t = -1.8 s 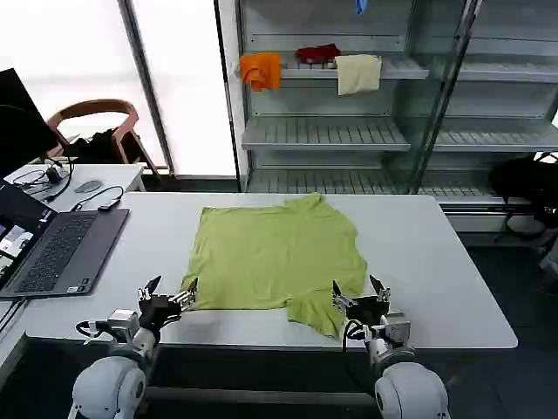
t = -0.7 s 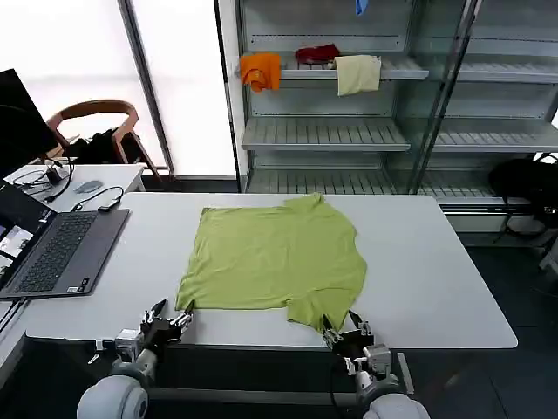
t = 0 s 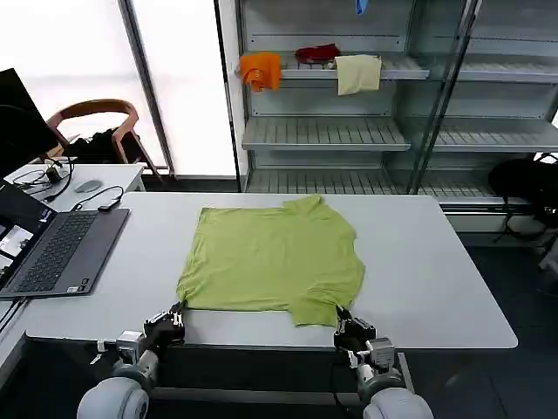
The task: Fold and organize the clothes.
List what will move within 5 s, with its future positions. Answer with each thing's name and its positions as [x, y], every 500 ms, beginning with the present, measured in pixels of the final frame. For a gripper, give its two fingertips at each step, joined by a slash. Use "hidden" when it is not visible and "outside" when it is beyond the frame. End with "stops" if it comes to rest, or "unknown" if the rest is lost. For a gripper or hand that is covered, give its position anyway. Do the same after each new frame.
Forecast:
green T-shirt: [277, 258] [278, 250] [276, 241] [276, 240] [275, 240] [275, 239] [275, 239] [273, 239] [271, 242] [269, 246] [268, 249]
robot's left gripper: [185, 298]/[185, 298] [186, 274]/[186, 274] [187, 249]/[187, 249] [176, 243]/[204, 245] [170, 236]/[198, 237] [174, 248]/[202, 250] [188, 257]/[191, 257] [191, 264]/[191, 264] [190, 267]/[190, 267] stops
robot's right gripper: [341, 292]/[341, 292] [338, 265]/[338, 265] [330, 242]/[330, 242] [312, 233]/[339, 227] [320, 225]/[347, 220] [338, 241]/[366, 236] [351, 255]/[351, 255] [348, 256]/[348, 256] [347, 263]/[347, 263] [339, 268]/[352, 267] [344, 273]/[344, 273]

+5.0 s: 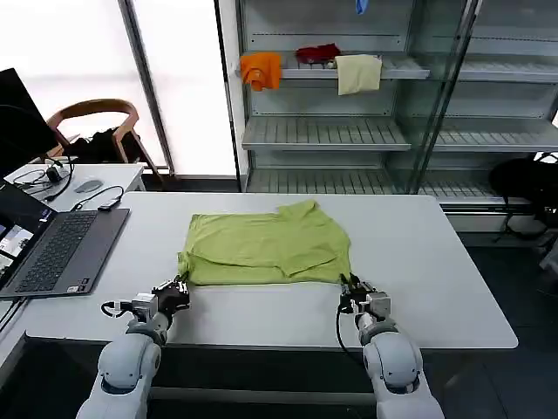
green T-shirt: [268, 249] [266, 261] [264, 274] [261, 283] stops
robot's left gripper: [188, 271]/[188, 271] [185, 280]/[185, 280] [155, 307]/[186, 308] [143, 309]/[177, 308] [150, 261]/[181, 261] [173, 235]/[200, 237] [180, 236]/[205, 238] [192, 241]/[195, 241] [196, 241]/[196, 241] [192, 233]/[192, 233] [188, 235]/[188, 235]
robot's right gripper: [344, 273]/[344, 273] [348, 284]/[348, 284] [333, 314]/[364, 309] [335, 303]/[367, 297] [317, 248]/[346, 244] [305, 224]/[331, 221] [307, 219]/[332, 216] [318, 225]/[318, 225] [314, 227]/[314, 227] [309, 220]/[309, 220] [308, 227]/[308, 227]

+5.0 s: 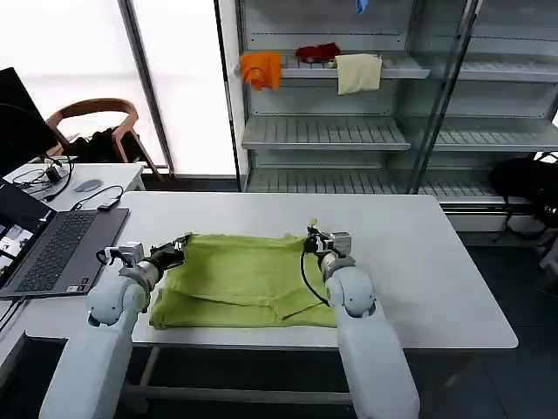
green T-shirt: [257, 281] [257, 289] [257, 292] [257, 296] [258, 299] [258, 299] [258, 299] [259, 299] [260, 299] [239, 296] [199, 289]
robot's left gripper: [188, 235]/[188, 235] [186, 250]/[186, 250] [184, 263]/[184, 263] [179, 270]/[179, 270] [165, 271]/[193, 279] [158, 266]/[187, 272] [151, 276]/[181, 275] [167, 287]/[168, 287] [176, 290]/[176, 290] [170, 279]/[170, 279] [108, 241]/[108, 241]
robot's right gripper: [308, 227]/[308, 227] [316, 250]/[316, 250] [323, 263]/[323, 263] [324, 271]/[324, 271] [315, 281]/[344, 274] [326, 272]/[356, 266] [334, 238]/[366, 234] [335, 229]/[368, 225] [336, 226]/[368, 223] [343, 224]/[375, 222] [350, 229]/[382, 227]

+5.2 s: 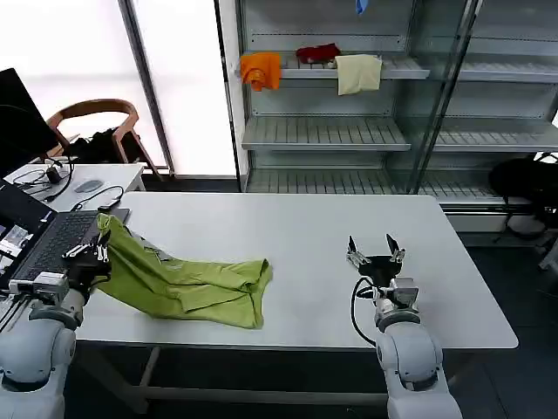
green T-shirt: [176, 284] [211, 289] [219, 290] [219, 292] [219, 292] [219, 292] [220, 292] [222, 292] [214, 289] [169, 274] [127, 250]
robot's left gripper: [110, 230]/[110, 230] [199, 245]/[199, 245] [249, 264]/[249, 264] [249, 277]/[277, 285] [256, 270]/[285, 277] [180, 259]/[209, 262] [170, 274]/[197, 275] [187, 283]/[188, 283] [190, 282]/[190, 282] [146, 259]/[146, 259] [108, 210]/[108, 210]
robot's right gripper: [353, 232]/[385, 230] [351, 242]/[383, 240] [350, 240]/[381, 237] [344, 241]/[375, 238] [343, 241]/[374, 237] [339, 239]/[369, 236] [339, 241]/[370, 237] [341, 241]/[371, 237] [343, 239]/[374, 236] stops

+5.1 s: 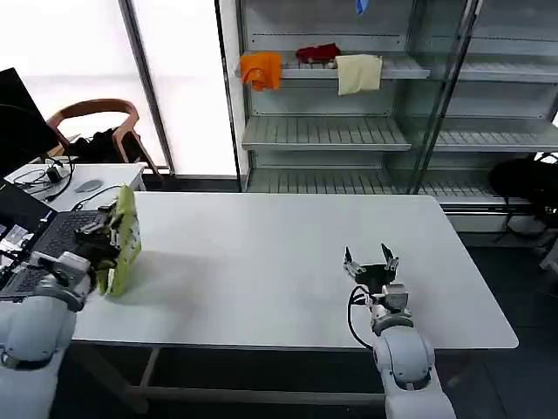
green T-shirt: [119, 244] [166, 266] [217, 277] [217, 277] [217, 277] [217, 276] [227, 276] [254, 273] [267, 271] stops
robot's left gripper: [119, 212]/[119, 212] [191, 242]/[200, 247] [233, 241]/[262, 254] [205, 228]/[238, 237] [178, 238]/[210, 242] [167, 243]/[200, 246] [166, 243]/[199, 246] [169, 246]/[201, 249] [170, 248]/[202, 251] [164, 246]/[195, 247] [162, 246]/[192, 245]
robot's right gripper: [348, 242]/[379, 239] [355, 247]/[386, 244] [328, 246]/[358, 244] [260, 256]/[288, 256] [236, 279]/[261, 281] [246, 283]/[246, 283] [255, 279]/[255, 279] [291, 259]/[291, 259] [300, 257]/[327, 257] [374, 248]/[404, 241] [411, 245]/[444, 238]

